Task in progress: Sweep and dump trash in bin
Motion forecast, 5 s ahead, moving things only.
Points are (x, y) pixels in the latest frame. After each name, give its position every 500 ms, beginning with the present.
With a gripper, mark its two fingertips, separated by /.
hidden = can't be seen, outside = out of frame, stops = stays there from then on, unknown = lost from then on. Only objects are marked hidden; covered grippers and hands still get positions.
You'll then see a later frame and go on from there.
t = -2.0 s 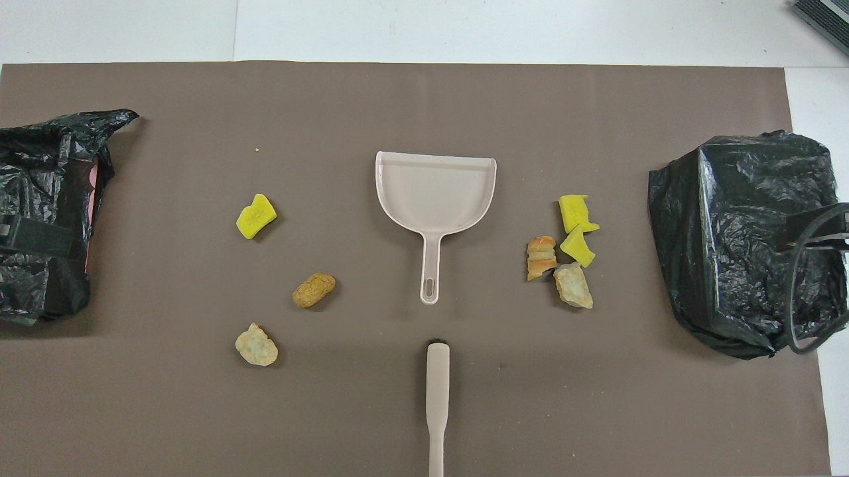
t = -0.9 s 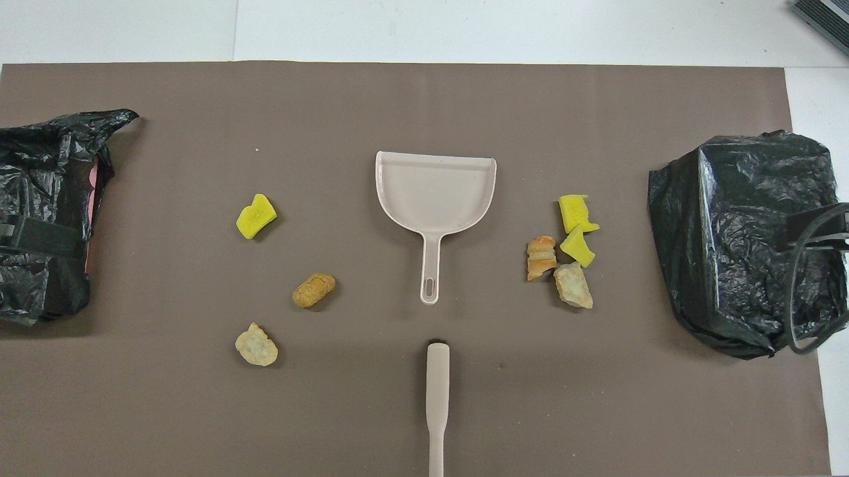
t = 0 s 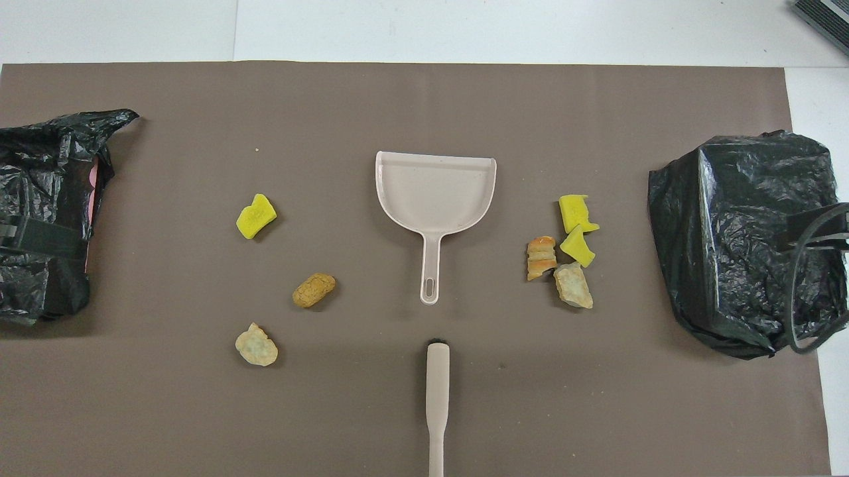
beige hand brush: (436, 412) (436, 412) (436, 412) (436, 412) (436, 412) (436, 412) (436, 412) (436, 412) (436, 412) (431, 412) (386, 397)
robot's left gripper: (77, 249)/outside (115, 264)/(34, 251) (218, 308)/(141, 294) (328, 351)/(260, 339) (397, 402)/(335, 390) (435, 442)/(379, 432) (452, 463)/(399, 455) (463, 470)/(413, 464) (448, 471)/(423, 468) (438, 471)/(424, 470) (399, 453)/(383, 454)
robot's right gripper: outside/(786, 241) outside/(788, 240) (836, 243)/(759, 233) (804, 229)/(731, 220) (751, 222)/(682, 218) (605, 207)/(550, 198) (517, 229)/(465, 220) (463, 260)/(414, 254) (457, 270)/(409, 263) (442, 270)/(423, 268) (441, 268)/(425, 268)

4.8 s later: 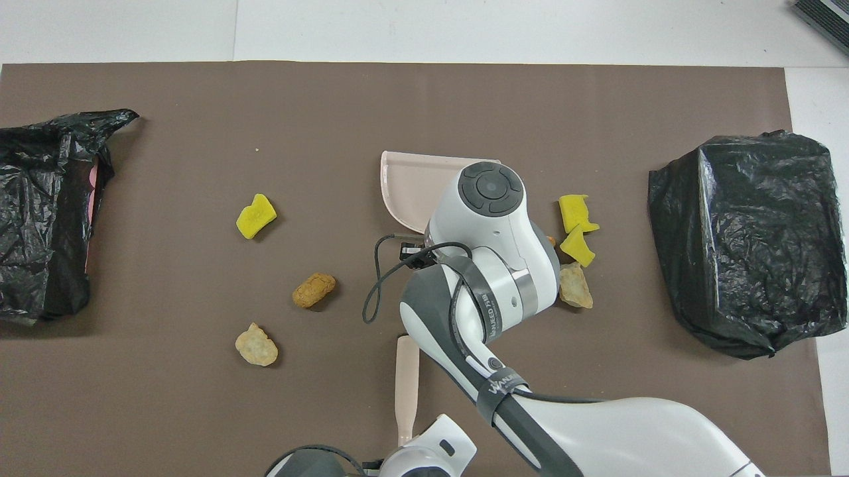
beige dustpan: (436, 200) (420, 192) (428, 187) (427, 241) (424, 265) (418, 279) stops
beige hand brush: (406, 408) (348, 380) (272, 379) (222, 394) (239, 381) (272, 346) (314, 324) (369, 322) (377, 305) (305, 259) (223, 235)
brown oblong nugget: (313, 290) (313, 290) (313, 290) (313, 290) (313, 290) (325, 283) (355, 272) (396, 250) (414, 235) stops
rounded pale bread piece: (256, 346) (256, 346) (256, 346) (256, 346) (257, 345) (289, 318) (334, 296) (388, 297) (410, 301) stops
robot's left gripper: (416, 465)/(401, 465) (362, 428)/(347, 431) (299, 425)/(283, 431) (256, 429)/(242, 440) (270, 414)/(257, 424) (304, 380)/(291, 388) (325, 363)/(311, 366) (379, 367)/(365, 367) (396, 361)/(381, 360) (313, 308)/(298, 308) (212, 281)/(197, 280)
robot's right gripper: (441, 270)/(424, 268) (446, 257)/(430, 261) (492, 240)/(479, 250) (507, 267)/(499, 282) (505, 280)/(500, 297) (499, 291)/(495, 308) stops

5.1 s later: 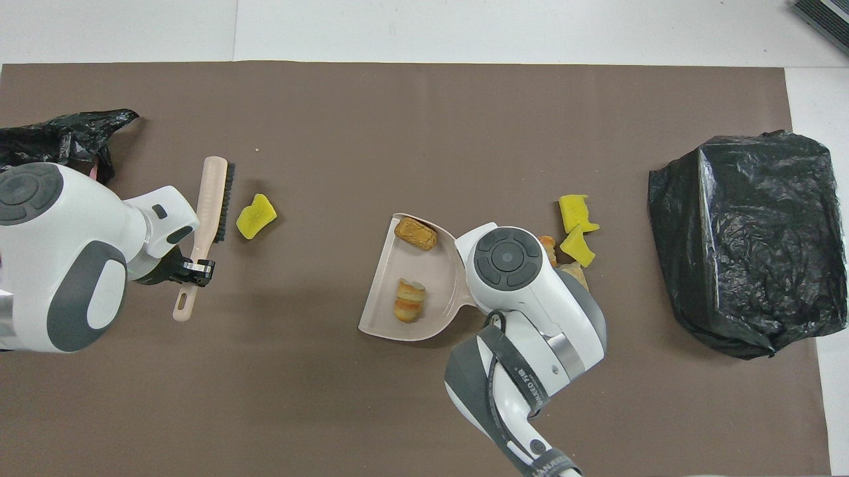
beige dustpan: (422, 281) (422, 281) (422, 281) (422, 281) (422, 281) (428, 271) (454, 239) (538, 192) (651, 187) (769, 204) (813, 216)
beige hand brush: (204, 231) (209, 236) (262, 259) (342, 292) (372, 310) (351, 316) (348, 343) (380, 409) (399, 434) stops
yellow sponge chunk: (256, 216) (259, 216) (297, 227) (380, 256) (413, 269) (414, 261) (442, 226) (525, 179) (635, 173) (752, 192) (796, 204)
brown oblong nugget: (415, 233) (415, 233) (415, 233) (415, 233) (415, 233) (421, 224) (454, 188) (541, 138) (651, 132) (762, 148) (801, 160)
rounded pale bread piece: (410, 301) (410, 301) (410, 302) (412, 306) (413, 308) (417, 300) (441, 267) (519, 224) (629, 219) (751, 239) (804, 248)
robot's left gripper: (201, 279)/(186, 278) (199, 281)/(185, 280) (256, 306)/(242, 303) (347, 339)/(334, 335) (372, 358)/(358, 355) (350, 363)/(335, 360) (350, 392)/(333, 393) (390, 463)/(374, 464) outside stops
robot's right gripper: (501, 294)/(496, 311) (501, 294)/(496, 311) (501, 294)/(496, 311) (501, 294)/(496, 311) (501, 294)/(496, 311) (501, 294)/(496, 310) (527, 265)/(520, 281) (625, 226)/(616, 243) (749, 227)/(742, 243) outside outside

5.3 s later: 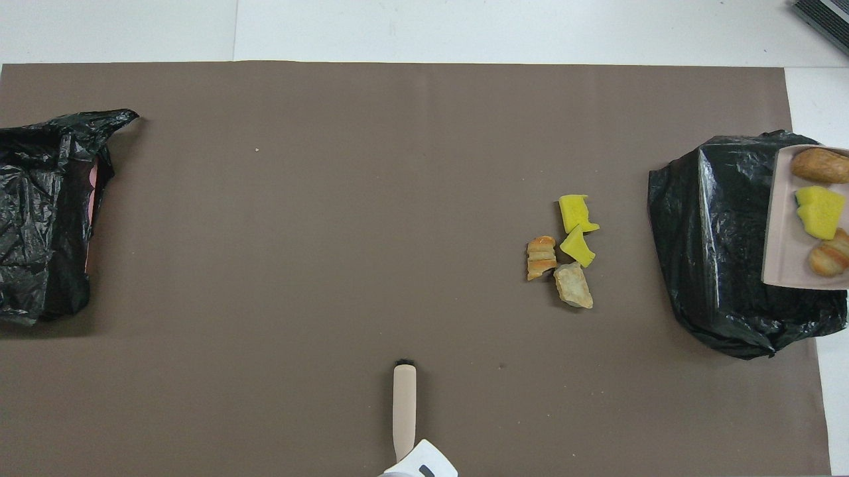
beige dustpan: (836, 223) (841, 224) (844, 225) (845, 221) (847, 217) (848, 212) (848, 219) (845, 224) (792, 212) (668, 175) (553, 162)
yellow sponge chunk: (820, 211) (817, 222) (818, 229) (816, 231) (800, 234) (778, 238) (780, 237) (787, 236) hidden (787, 236) (787, 236)
brown oblong nugget: (823, 166) (819, 176) (816, 183) (814, 182) (790, 187) (759, 194) (738, 199) (726, 201) (726, 201) hidden (726, 201)
rounded pale bread piece: (832, 253) (839, 256) (835, 260) (831, 261) (816, 262) (797, 264) (773, 270) (755, 273) stops
robot's left gripper: outside outside (404, 419)/(348, 415) (336, 319)/(277, 316) (231, 242)/(165, 235) (116, 240)/(37, 224) (96, 233)/(13, 217) (86, 229)/(3, 215) (84, 230)/(0, 216) (82, 233)/outside (83, 236)/outside
robot's right gripper: outside outside outside outside outside outside outside outside outside (769, 220)/(754, 237) (603, 236)/(583, 244)

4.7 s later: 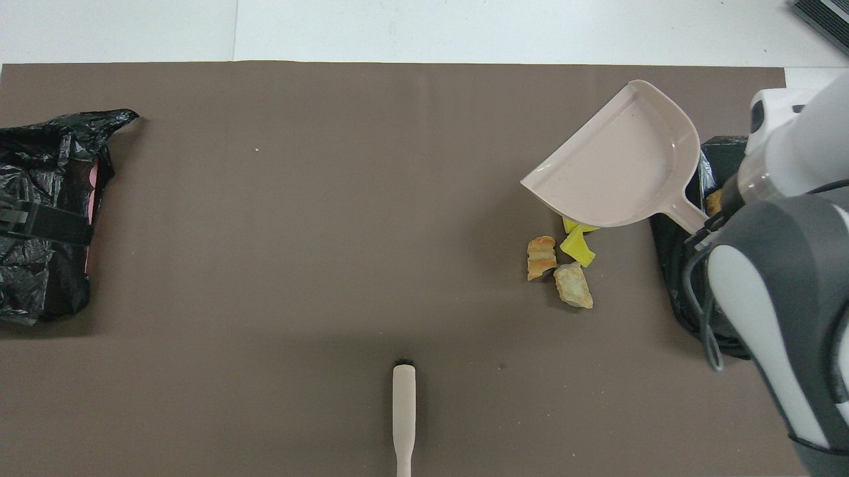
beige dustpan: (626, 166) (515, 161) (448, 163) (403, 167) (398, 170) stops
robot's left gripper: (82, 234)/outside (81, 238)/outside (79, 239)/outside (79, 240)/outside (92, 241)/(8, 229) (90, 241)/(6, 229) (95, 235)/(11, 222) (207, 211)/(132, 202) (320, 207)/(257, 202) (396, 220)/(342, 217) (416, 230)/(365, 229)
robot's right gripper: (709, 227)/(691, 241) (550, 239)/(530, 244) (455, 223)/(437, 223) (407, 235)/(389, 234) (408, 234)/(391, 234) (413, 231)/(384, 232) (431, 230)/(381, 231) (458, 263)/(400, 267) (454, 377)/(393, 385) (452, 456)/(395, 462) (434, 475)/(381, 476)

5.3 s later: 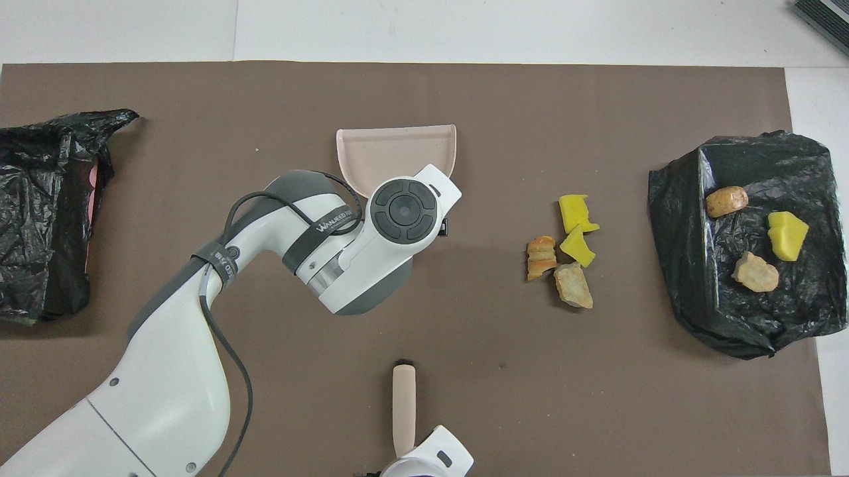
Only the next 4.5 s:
beige dustpan: (397, 172) (399, 172) (403, 172) (400, 163) (390, 156) (392, 193) (403, 231) (415, 254) (427, 273) (424, 279)
beige hand brush: (403, 432) (403, 432) (403, 432) (401, 432) (402, 429) (473, 415) (589, 352) (620, 314) (625, 288) (563, 304)
notched yellow sponge scrap: (576, 213) (576, 213) (576, 213) (576, 213) (576, 213) (576, 213) (576, 213) (575, 213) (573, 212) (543, 220)
small yellow sponge wedge: (577, 248) (577, 248) (577, 248) (577, 248) (577, 248) (577, 248) (577, 248) (577, 248) (577, 248) (527, 252)
orange striped bread piece: (541, 257) (541, 257) (541, 257) (541, 257) (541, 257) (541, 257) (541, 257) (541, 257) (541, 257) (507, 265)
angular pale bread piece: (573, 285) (573, 285) (573, 285) (573, 285) (573, 285) (573, 285) (573, 285) (573, 285) (573, 285) (535, 300)
robot's left gripper: (426, 229)/(378, 230) (424, 225)/(386, 226) (415, 228)/(395, 228) (408, 220)/(391, 220) (375, 220)/(359, 214) (349, 240)/(337, 227) (342, 261)/(335, 246) (360, 282)/(355, 266) (359, 299)/(356, 283) (356, 305)/(353, 288)
robot's right gripper: (430, 476)/outside (431, 474)/(379, 475) (424, 472)/(387, 473) (410, 471)/(396, 471) (410, 467)/(396, 467) (478, 462)/(463, 463) (602, 392)/(586, 393) (664, 322)/(648, 325) (640, 309)/(627, 312) (585, 325)/(573, 329)

